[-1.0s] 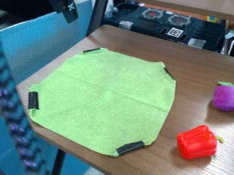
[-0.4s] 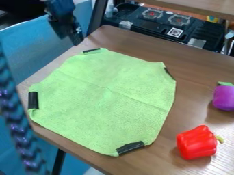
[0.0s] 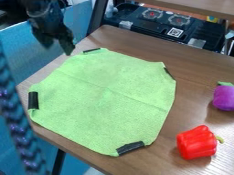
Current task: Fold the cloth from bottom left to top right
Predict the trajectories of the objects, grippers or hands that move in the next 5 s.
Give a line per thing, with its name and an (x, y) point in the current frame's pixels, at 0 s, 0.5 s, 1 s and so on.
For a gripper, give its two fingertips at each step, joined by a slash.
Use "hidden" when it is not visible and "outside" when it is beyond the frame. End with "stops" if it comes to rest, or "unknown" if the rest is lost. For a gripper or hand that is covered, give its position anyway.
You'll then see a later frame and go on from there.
green cloth: (103, 99) (103, 99) (103, 99) (103, 99) (103, 99) (103, 99) (109, 97) (121, 93) (129, 89) (135, 84) (136, 83)
robot gripper: (47, 47)/(68, 55) (34, 76)/(61, 77) (22, 98)/(49, 94) (18, 105)/(44, 101) (22, 108)/(41, 105) (33, 105)/(38, 105) (54, 86)/(59, 85) (90, 65)/(95, 63) (128, 58)/(133, 57) (151, 63)/(156, 62) (156, 69)/(162, 67)

